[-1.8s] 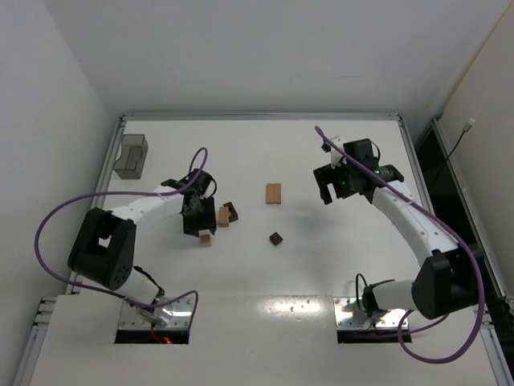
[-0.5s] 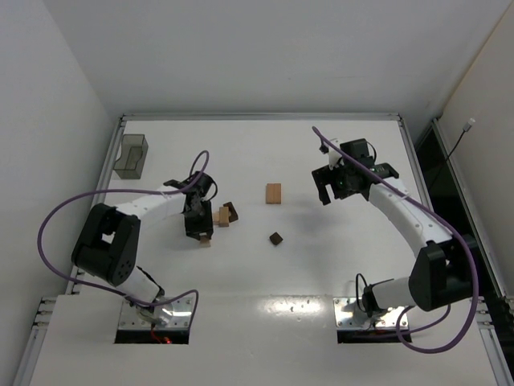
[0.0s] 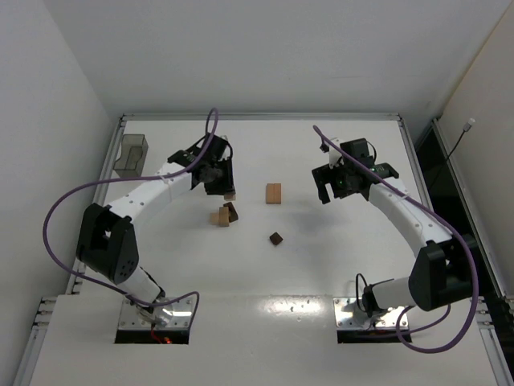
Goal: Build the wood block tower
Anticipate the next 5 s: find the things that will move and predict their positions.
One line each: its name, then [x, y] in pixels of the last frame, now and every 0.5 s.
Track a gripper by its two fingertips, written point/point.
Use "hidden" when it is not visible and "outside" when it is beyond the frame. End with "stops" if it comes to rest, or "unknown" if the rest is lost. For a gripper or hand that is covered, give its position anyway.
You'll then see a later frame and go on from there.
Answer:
small light wooden cube: [230, 194] [245, 172] [259, 174] [268, 172] [270, 179] [271, 180] [272, 185] stops
robot's left gripper: [228, 193]/[234, 193] [245, 172]/[250, 171] [260, 177]/[265, 177] [267, 171]/[273, 171] [270, 180]/[275, 181] [272, 180]/[277, 180] [272, 185]/[277, 185] stops

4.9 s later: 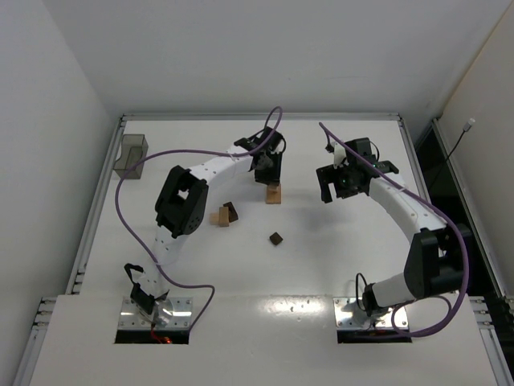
small light wooden cube: [214, 218] [214, 218] [214, 218] [214, 218] [214, 218] hidden hidden hidden hidden [239, 206] [264, 206]
robot's left gripper: [273, 185]/[278, 185] [270, 186]/[281, 186] [271, 179]/[287, 180] [213, 147]/[231, 144] [150, 179]/[171, 166] [143, 183]/[163, 167] [147, 185]/[164, 168] [148, 186]/[165, 168] [148, 187]/[166, 170] [152, 191]/[171, 175] [155, 204]/[169, 185]
robot's right gripper: [323, 198]/[343, 192] [323, 198]/[343, 192] [323, 199]/[344, 192] [306, 205]/[318, 186] [233, 227]/[229, 210] [211, 226]/[208, 213] [213, 229]/[210, 217] [212, 225]/[211, 213] [213, 226]/[212, 217] [218, 216]/[219, 210] [263, 198]/[269, 196]

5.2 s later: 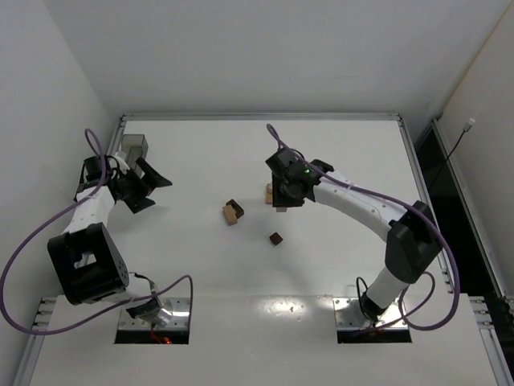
small light wooden cube: [281, 207] [274, 209] [267, 200] [271, 198] [272, 194] stops
robot's left gripper: [156, 201]/[171, 183] [153, 200]/[169, 182] [153, 197]/[168, 180] [153, 197]/[169, 179] [154, 197]/[169, 179] [155, 197]/[169, 179] [155, 196]/[169, 178] [161, 194]/[177, 178] [190, 169]/[213, 168] [224, 205]/[241, 221] [225, 206]/[239, 226]
robot's right gripper: [276, 206]/[282, 206] [271, 212]/[277, 212] [263, 199]/[269, 200] [268, 196]/[274, 197] [269, 193]/[275, 193] [270, 193]/[275, 193] [267, 196]/[281, 196] [263, 187]/[285, 182] [291, 165]/[307, 158] [331, 166]/[347, 161] [333, 173]/[350, 168]

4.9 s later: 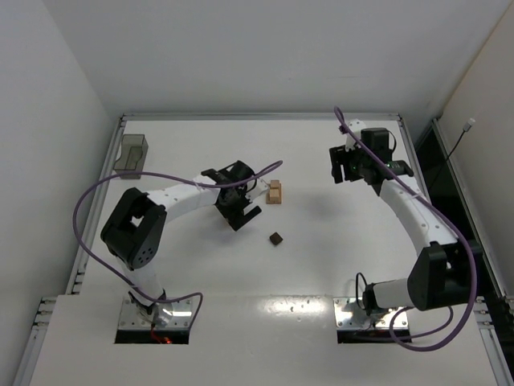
long light wooden block: [230, 215] [230, 215] [230, 215] [230, 215] [232, 217] [233, 219] [251, 191] [258, 188] [261, 185] [265, 184] [268, 184]
robot's left gripper: [224, 208]/[238, 228] [228, 203]/[242, 224] [224, 203]/[238, 221] [227, 207]/[239, 223] [229, 214]/[238, 225] [229, 216]/[237, 225] [248, 184]/[254, 197] [264, 174]/[264, 187] [263, 178]/[262, 190] [265, 179]/[264, 191] [270, 176]/[270, 188]
robot's right gripper: [333, 173]/[349, 168] [337, 172]/[353, 167] [339, 172]/[356, 168] [339, 173]/[355, 169] [341, 172]/[357, 169] [340, 176]/[356, 173] [338, 180]/[354, 177] [337, 180]/[353, 177] [337, 178]/[353, 175] [339, 180]/[355, 178] [340, 182]/[356, 180]

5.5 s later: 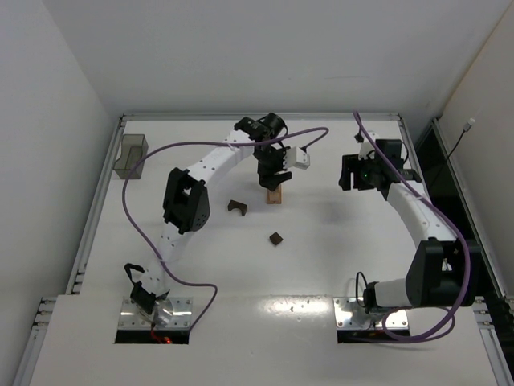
robot's left gripper: [277, 177]/[276, 190] [276, 181]/[276, 193] [276, 180]/[276, 192] [276, 180]/[276, 192] [276, 180]/[276, 192] [276, 180]/[276, 192] [275, 180]/[275, 192] [275, 179]/[275, 194] [275, 173]/[276, 193] [256, 157]/[256, 158] [251, 201]/[251, 201]

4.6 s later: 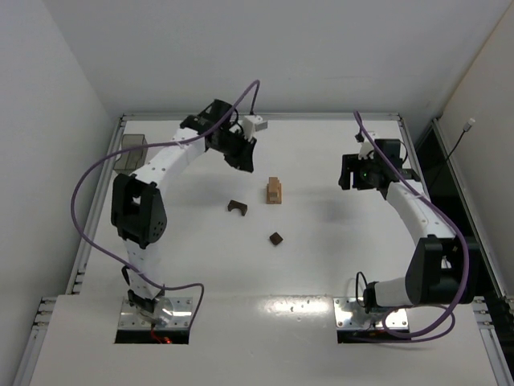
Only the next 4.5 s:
robot's left gripper: [254, 171]/[254, 171] [252, 195]/[252, 195] [253, 192]/[253, 193] [258, 186]/[263, 187] [259, 187]/[265, 188] [258, 187]/[267, 189] [258, 187]/[267, 189] [258, 187]/[268, 189] [260, 188]/[265, 189] [257, 193]/[257, 193]

